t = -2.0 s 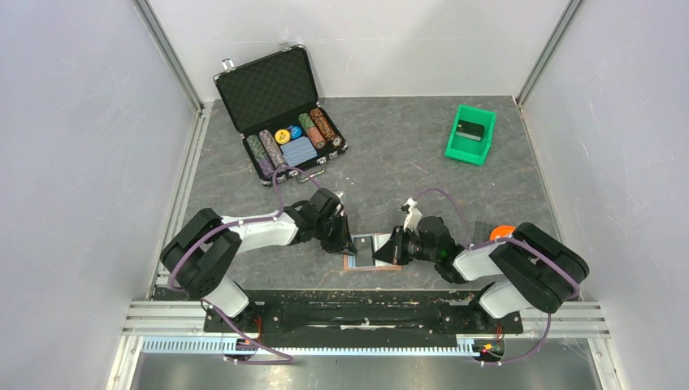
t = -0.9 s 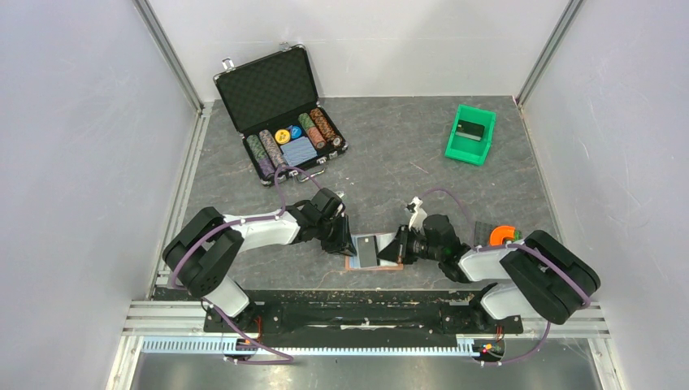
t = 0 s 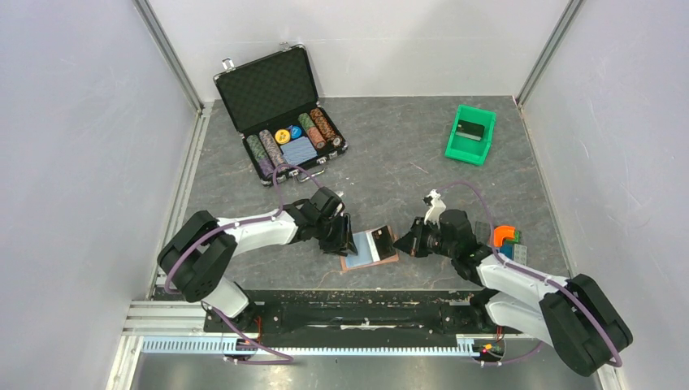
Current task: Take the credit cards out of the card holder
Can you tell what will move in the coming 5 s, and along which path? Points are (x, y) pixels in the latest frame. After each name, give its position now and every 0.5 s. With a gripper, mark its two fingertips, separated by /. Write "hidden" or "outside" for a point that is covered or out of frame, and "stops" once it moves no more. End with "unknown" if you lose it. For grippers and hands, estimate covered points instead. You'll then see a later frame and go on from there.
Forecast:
black credit card: (383, 242) (381, 241) (376, 245) (375, 241) (374, 233) (369, 214) (367, 202) (364, 190) (363, 189) (383, 178) (422, 155)
robot's left gripper: (347, 253)/(356, 252) (350, 233)/(366, 233) (353, 233)/(367, 237) (364, 244)/(369, 246) (371, 240)/(371, 240) (348, 193)/(348, 193) (350, 187)/(350, 187) (355, 188)/(355, 188) (354, 190)/(354, 190) (350, 195)/(354, 188) (319, 198)/(342, 194)
robot's right gripper: (393, 244)/(393, 244) (391, 241)/(391, 241) (386, 246)/(386, 246) (385, 251)/(385, 251) (386, 230)/(391, 224) (389, 203)/(396, 198) (384, 201)/(387, 200) (378, 201)/(379, 201) (379, 200)/(379, 200) (377, 192)/(377, 192) (424, 141)/(424, 141)

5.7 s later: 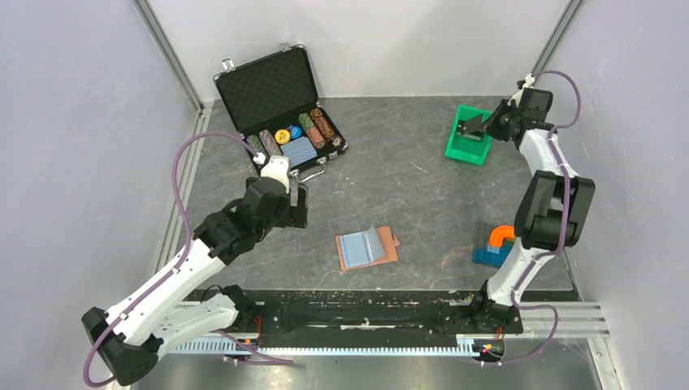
robot's right gripper: (480, 128)/(480, 128) (479, 127)/(479, 127) (474, 127)/(474, 127) (478, 122)/(481, 124) (481, 118)/(485, 122) (473, 116)/(478, 120) (476, 123)/(476, 123) (481, 118)/(481, 118) (484, 116)/(488, 119) (500, 95)/(506, 100) (424, 169)/(432, 171)

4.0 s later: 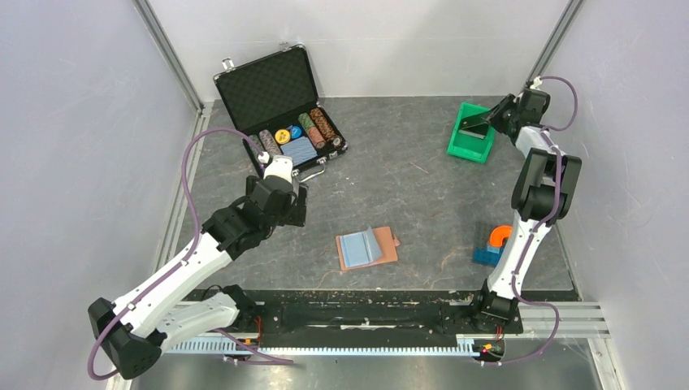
brown card holder with blue sleeves: (367, 248) (367, 248) (367, 248) (367, 248) (367, 248) (365, 249) (362, 251) (357, 257) (361, 262) (360, 262) (368, 258)
robot's left gripper: (267, 202)/(300, 207) (275, 209)/(307, 213) (265, 205)/(298, 208) (258, 205)/(291, 207) (255, 203)/(289, 205) (259, 205)/(292, 206) (280, 225)/(309, 222) (298, 242)/(322, 239) (328, 246)/(336, 245) (346, 246)/(350, 245) (361, 251)/(365, 251)
robot's right gripper: (485, 116)/(488, 119) (499, 97)/(505, 101) (420, 173)/(428, 175) (366, 230)/(375, 227) (353, 252)/(370, 244) (351, 258)/(370, 247) (351, 252)/(363, 246) (354, 256)/(359, 255) (359, 263)/(362, 263) (358, 262)/(360, 262) (360, 258)/(369, 257)

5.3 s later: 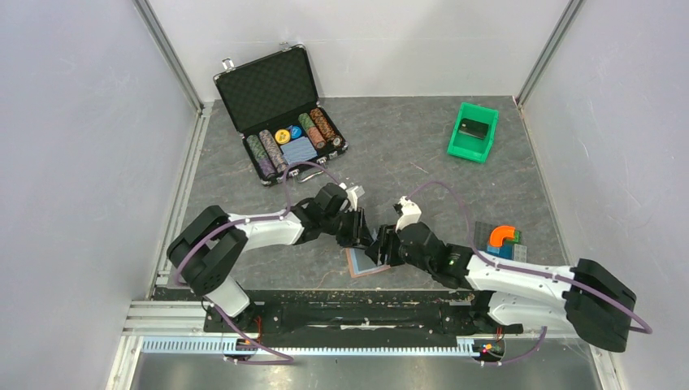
robot's left gripper: (371, 248)/(376, 247) (381, 249)/(385, 249) (381, 246)/(387, 245) (354, 231)/(363, 229) (314, 229)/(331, 227) (304, 236)/(322, 234) stops
robot's right gripper: (367, 249)/(381, 247) (377, 249)/(388, 247) (375, 245)/(382, 243) (369, 251)/(381, 248) (354, 254)/(373, 248) (355, 258)/(375, 250) (359, 256)/(372, 250) stops

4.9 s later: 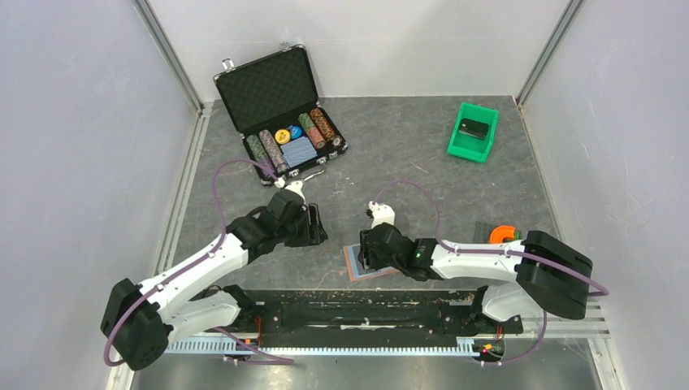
robot's left gripper: (308, 237)/(326, 236) (308, 237)/(325, 236) (307, 237)/(324, 236) (301, 234)/(319, 233) (300, 235)/(319, 234) (304, 239)/(323, 238) (307, 240)/(326, 238) (307, 240)/(325, 239) (307, 241)/(325, 239) (312, 243)/(330, 241) (321, 245)/(338, 244)

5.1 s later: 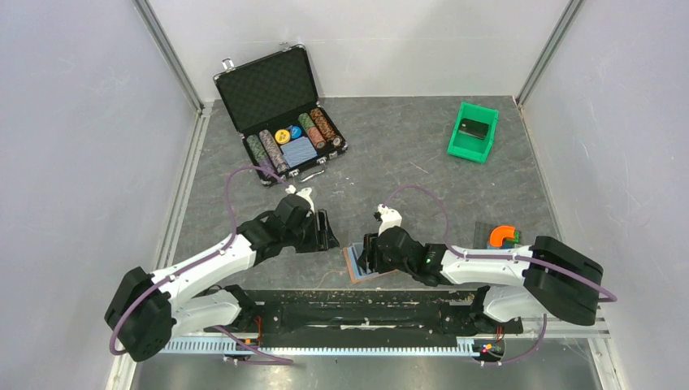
brown card holder with blue sleeves: (375, 260) (375, 260) (375, 261) (375, 261) (375, 261) (379, 263) (390, 265) (399, 270) (401, 272) (397, 274) (378, 266)
robot's left gripper: (321, 245)/(338, 244) (323, 246)/(339, 244) (331, 248)/(347, 247) (343, 243)/(353, 242) (345, 245)/(356, 244) (348, 252)/(359, 251) (370, 251)/(379, 250) (386, 250)/(396, 250) (388, 253)/(393, 253) (379, 258)/(379, 258) (360, 249)/(360, 249)
robot's right gripper: (359, 261)/(372, 258) (360, 261)/(373, 258) (363, 261)/(373, 259) (364, 261)/(372, 261) (365, 261)/(373, 261) (366, 261)/(374, 261) (372, 257)/(387, 257) (390, 257)/(405, 255) (393, 257)/(407, 255) (387, 254)/(401, 253) (370, 256)/(385, 253)

